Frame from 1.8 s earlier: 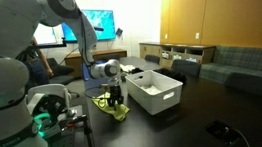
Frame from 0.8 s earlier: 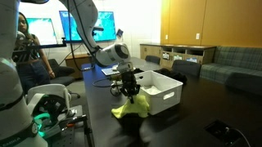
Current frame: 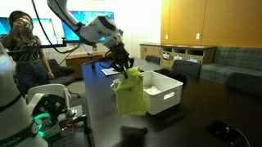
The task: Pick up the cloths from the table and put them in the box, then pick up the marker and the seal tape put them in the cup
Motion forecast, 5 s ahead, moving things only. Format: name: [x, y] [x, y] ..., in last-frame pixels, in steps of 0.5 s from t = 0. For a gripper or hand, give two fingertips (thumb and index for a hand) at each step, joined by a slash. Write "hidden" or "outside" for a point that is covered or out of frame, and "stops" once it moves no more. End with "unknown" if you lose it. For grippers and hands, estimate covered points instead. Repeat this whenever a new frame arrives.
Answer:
yellow-green cloth: [131, 93] [130, 82] [131, 89] [133, 103] [136, 119] stops
human hand on the left: [20, 23]/[23, 25] [28, 34]/[32, 36] [31, 38]/[35, 40] [33, 40]/[36, 42] outside outside outside outside [24, 56]/[27, 58] outside outside
gripper: [128, 77]/[130, 77] [127, 66]/[130, 65] [129, 71]/[131, 70] [127, 77]/[132, 77] [125, 75]/[133, 73] [127, 83]/[131, 80] [127, 93]/[127, 88] [128, 100]/[127, 95] [131, 102]/[128, 98] [131, 105]/[127, 101] [132, 110]/[128, 105]

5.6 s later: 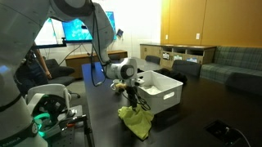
yellow-green cloth: [137, 120] [137, 120] [136, 113] [131, 97] [126, 81] [121, 80] [113, 85] [112, 86] [114, 91] [116, 95] [118, 98]
human hand on the left: outside outside outside [23, 25]/[28, 27] [25, 29]/[29, 31] [28, 37]/[33, 40] [27, 40]/[31, 43] [24, 44]/[27, 47] outside outside [23, 42]/[27, 45]
gripper: [134, 112]/[132, 108] [134, 110]/[134, 110] [134, 102]/[133, 102] [129, 85]/[129, 84] [124, 68]/[124, 68] [120, 69]/[119, 69] [112, 74]/[111, 74] [110, 77]/[109, 76] [116, 85]/[115, 85] [118, 89]/[116, 86] [122, 93]/[116, 86]

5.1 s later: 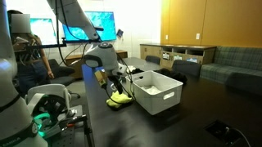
human hand on the left: [23, 42]/[27, 45] [25, 45]/[29, 48] outside outside outside outside [25, 55]/[29, 57] [26, 55]/[30, 57] [28, 55]/[31, 57] [27, 55]/[30, 58] outside
human hand on the right: [50, 76]/[53, 78] [54, 75]/[57, 77] [55, 74]/[58, 76] [54, 74]/[57, 76] [55, 74]/[58, 76] [54, 74]/[58, 76] [54, 74]/[57, 76] [54, 74]/[56, 76] [53, 73]/[56, 76] stops
gripper: [120, 93]/[115, 86] [111, 107]/[110, 99] [113, 104]/[113, 98] [112, 83]/[112, 80] [111, 80]/[110, 77] [113, 86]/[114, 82] [117, 87]/[117, 85] [116, 88]/[116, 86] [116, 90]/[116, 87] [118, 90]/[118, 88] [119, 94]/[118, 92]

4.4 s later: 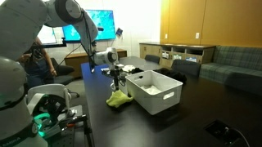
human hand on the right: [52, 73]/[55, 76] [51, 74]/[54, 76] [50, 74]/[53, 76] [50, 74]/[53, 76] [50, 74]/[53, 76] [50, 74]/[53, 76] [50, 74]/[54, 76] [50, 74]/[53, 76] [48, 74]/[52, 77] [47, 74]/[50, 77] [46, 75]/[49, 77]
gripper: [118, 90]/[117, 88] [119, 93]/[118, 91] [119, 96]/[118, 93] [119, 92]/[117, 90] [117, 91]/[114, 89] [118, 93]/[115, 91] [120, 94]/[117, 92] [121, 95]/[117, 93] [120, 96]/[118, 96] stops

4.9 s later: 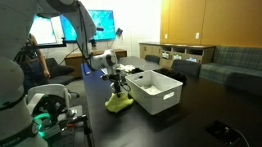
yellow-green cloth: [119, 102] [119, 102] [123, 107] [127, 112] [129, 116] [129, 119] stops
human hand on the left: outside outside outside outside outside outside [20, 42]/[23, 45] [27, 47]/[31, 50] [31, 51]/[34, 53] [26, 53]/[29, 56] [23, 55]/[26, 58]
human hand on the right: [45, 75]/[49, 77] [46, 76]/[49, 78] [46, 76]/[50, 78] [46, 77]/[50, 79] [47, 77]/[50, 79] [48, 77]/[52, 79] [51, 76]/[54, 78] [52, 76]/[55, 78] [52, 75]/[56, 77] [51, 75]/[54, 77] [50, 76]/[53, 78]
gripper: [119, 97]/[119, 97] [124, 97]/[124, 96] [130, 108]/[131, 108] [133, 118]/[134, 117] [131, 125]/[132, 124] [127, 126]/[135, 123] [123, 113]/[134, 109] [120, 95]/[127, 91] [122, 88]/[125, 85] [127, 89]/[126, 87] [125, 96]/[122, 93]

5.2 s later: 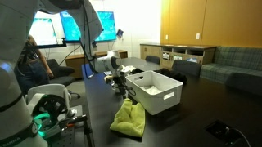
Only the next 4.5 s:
gripper: [125, 98]/[122, 95] [126, 101]/[123, 97] [129, 102]/[125, 98] [129, 106]/[125, 101] [130, 107]/[127, 103] [132, 105]/[129, 102] [129, 102]/[128, 101] [127, 105]/[124, 102] [127, 107]/[125, 103] [127, 106]/[127, 105]

